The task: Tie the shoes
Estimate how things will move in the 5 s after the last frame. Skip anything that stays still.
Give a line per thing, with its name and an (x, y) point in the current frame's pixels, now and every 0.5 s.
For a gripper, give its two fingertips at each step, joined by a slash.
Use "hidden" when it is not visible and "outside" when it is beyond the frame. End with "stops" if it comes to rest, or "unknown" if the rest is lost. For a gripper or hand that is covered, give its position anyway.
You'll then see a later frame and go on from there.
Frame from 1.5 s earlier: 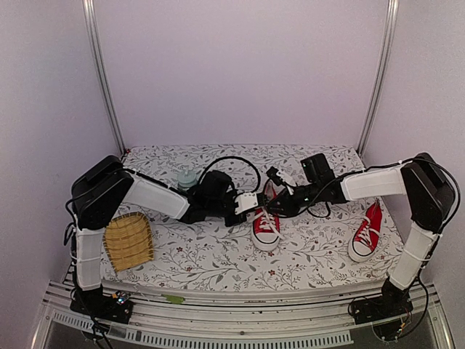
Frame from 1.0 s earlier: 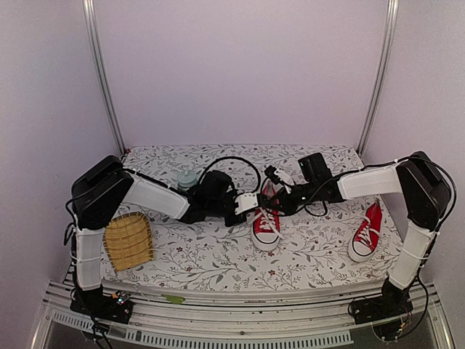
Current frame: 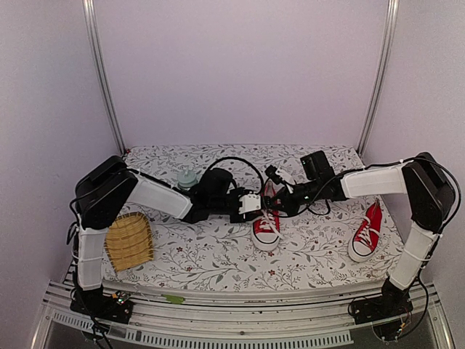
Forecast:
robot's left gripper: (262, 200)/(262, 214) (264, 201)/(264, 205) (264, 203)/(264, 203) (264, 201)/(265, 203) (264, 202)/(264, 205) (261, 200)/(262, 207) (262, 200)/(263, 204) stops

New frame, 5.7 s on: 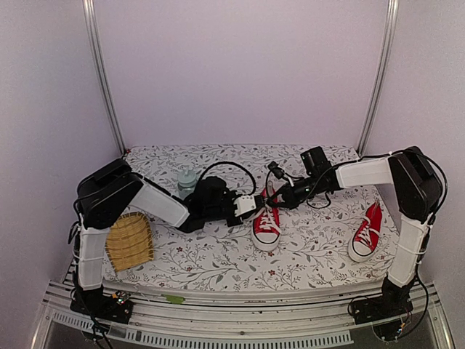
robot's left gripper: (254, 202)/(256, 211) (253, 207)/(253, 207) (253, 207)/(253, 207) (253, 208)/(253, 208) (251, 211)/(251, 211) (248, 211)/(248, 211) (244, 211)/(244, 211) stops
robot's right gripper: (267, 204)/(267, 204) (268, 205)/(268, 205) (267, 201)/(267, 200) (271, 196)/(271, 195) (279, 202)/(279, 202) (286, 205)/(286, 205) (288, 208)/(288, 208) (289, 210)/(289, 210) (289, 215)/(289, 215) stops

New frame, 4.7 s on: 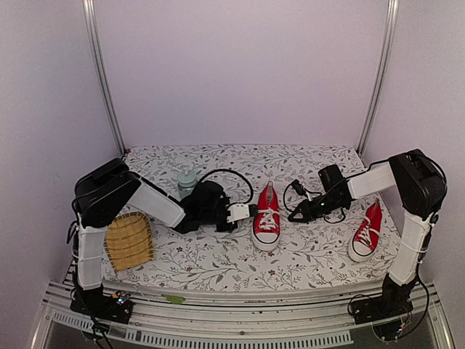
robot's left gripper: (242, 213)/(242, 213) (242, 213)/(242, 213) (241, 212)/(241, 212) (243, 214)/(244, 215) (243, 204)/(245, 223) (259, 224)/(260, 233) (260, 221)/(261, 227) (254, 218)/(256, 225) (254, 220)/(254, 220) (251, 224)/(251, 224) (251, 225)/(251, 226)
robot's right gripper: (290, 219)/(290, 219) (291, 218)/(291, 218) (291, 220)/(291, 220) (290, 217)/(290, 217) (289, 203)/(294, 202) (269, 217)/(273, 215) (269, 221)/(274, 218) (267, 222)/(272, 219) (269, 218)/(269, 218) (272, 220)/(272, 220) (268, 223)/(273, 220)

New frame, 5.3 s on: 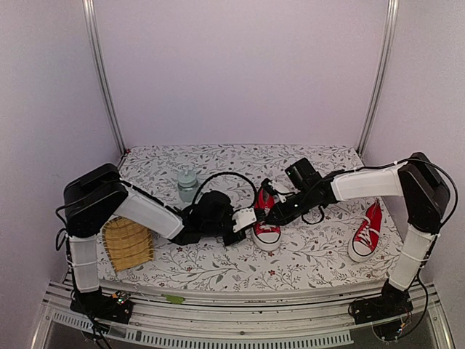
robot's left gripper: (251, 226)/(251, 226) (249, 229)/(249, 229) (246, 232)/(246, 233) (245, 233)/(245, 233) (249, 215)/(252, 230) (248, 207)/(252, 224) (249, 213)/(251, 226) (253, 217)/(254, 217) (248, 209)/(248, 209) (245, 210)/(245, 210) (241, 215)/(241, 215)
robot's right gripper: (266, 222)/(270, 220) (270, 222)/(270, 222) (275, 236)/(275, 236) (278, 239)/(280, 238) (279, 205)/(287, 202) (272, 208)/(278, 207) (272, 209)/(276, 209) (274, 211)/(276, 211) (277, 213)/(277, 213) (281, 217)/(281, 217) (284, 219)/(285, 219)

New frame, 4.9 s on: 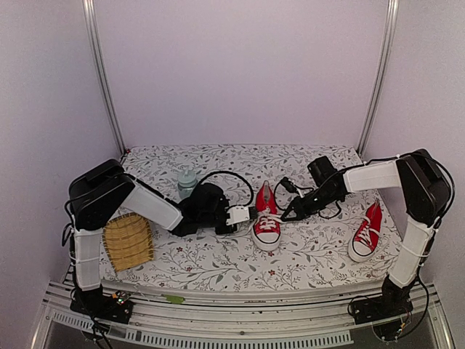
robot's left gripper: (242, 215)/(242, 215) (240, 215)/(240, 215) (241, 212)/(241, 213) (246, 203)/(247, 220) (253, 211)/(253, 217) (251, 204)/(252, 212) (252, 204)/(252, 213) (253, 212)/(253, 212) (245, 221)/(245, 221) (246, 225)/(246, 225) (246, 225)/(246, 225)
robot's right gripper: (284, 218)/(284, 218) (287, 220)/(287, 219) (285, 218)/(287, 218) (284, 206)/(291, 204) (285, 206)/(291, 204) (285, 206)/(291, 205) (285, 206)/(291, 205) (285, 206)/(291, 205) (281, 204)/(288, 203) (277, 202)/(286, 205) (275, 202)/(280, 204)

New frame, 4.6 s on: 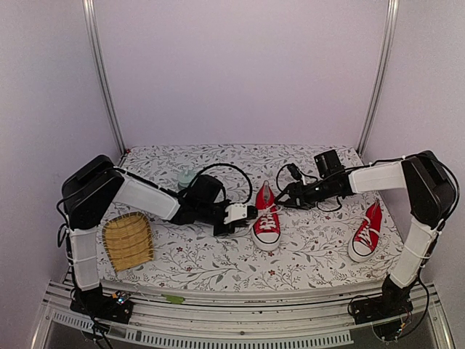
robot's left gripper: (246, 225)/(246, 225) (246, 225)/(246, 225) (246, 226)/(246, 226) (246, 220)/(244, 229) (243, 206)/(242, 222) (250, 207)/(249, 219) (250, 213)/(248, 222) (252, 209)/(251, 218) (248, 208)/(248, 208) stops
robot's right gripper: (275, 202)/(284, 205) (276, 204)/(280, 206) (279, 208)/(280, 209) (279, 209)/(279, 209) (279, 209)/(279, 209) (278, 209)/(279, 209) (278, 209)/(278, 209) (278, 209)/(278, 209) (280, 215)/(280, 215) (284, 219)/(285, 219) (284, 221)/(286, 221)

